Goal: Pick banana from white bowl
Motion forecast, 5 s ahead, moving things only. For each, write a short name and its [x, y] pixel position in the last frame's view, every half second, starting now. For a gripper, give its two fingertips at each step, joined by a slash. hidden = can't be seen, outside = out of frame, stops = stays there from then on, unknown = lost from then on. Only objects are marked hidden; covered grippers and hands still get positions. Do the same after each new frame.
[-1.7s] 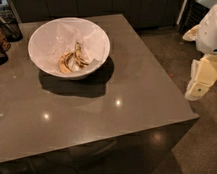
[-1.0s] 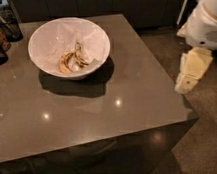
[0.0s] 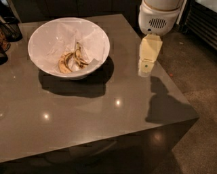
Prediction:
robot gripper with yellow fingers: [143, 75]/[150, 27] [137, 74]/[145, 26] [132, 72]/[141, 25] [122, 68]/[132, 24] [106, 64]/[119, 23] [97, 62]/[111, 23] [94, 62]/[109, 23] [89, 62]/[104, 25] [80, 64]/[96, 29] [75, 64]/[92, 33] [73, 64]/[91, 34]

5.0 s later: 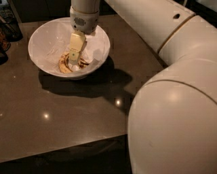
robot gripper with yellow fingers: [73, 64]/[91, 34] [72, 65]/[91, 36] [71, 66]/[90, 39] [71, 69]/[89, 42] [71, 71]/[88, 45] [72, 71]/[88, 47] [74, 70]/[88, 50] [75, 70]/[87, 53] [76, 70]/[87, 54] [76, 71]/[87, 55] [76, 71]/[87, 56]

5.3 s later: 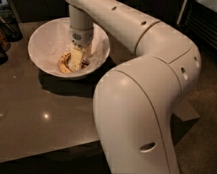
brown-spotted banana with long stem: [80, 57] [81, 57] [81, 57] [81, 57] [81, 57] [78, 58] [76, 58] [76, 58] [76, 57] [75, 57] [74, 56]
robot gripper with yellow fingers: [76, 71]/[87, 56] [76, 71]/[87, 57] [76, 71]/[87, 57] [76, 71]/[87, 57] [76, 71]/[87, 57] [77, 69]/[84, 58] [77, 67]/[81, 59] [76, 67]/[81, 59] [75, 66]/[80, 58] [74, 64]/[79, 57] [73, 64]/[78, 56]

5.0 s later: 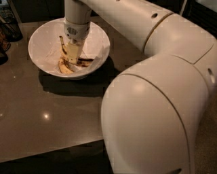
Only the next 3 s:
brown-spotted banana with long stem: [74, 56] [74, 50] [74, 48] [73, 49] [74, 52] [76, 56] [82, 70]
robot gripper with yellow fingers: [73, 64]/[78, 56] [71, 59]/[76, 51] [71, 57]/[76, 50] [70, 59]/[75, 51] [70, 61]/[76, 53] [72, 65]/[78, 57] [76, 79]/[84, 69]

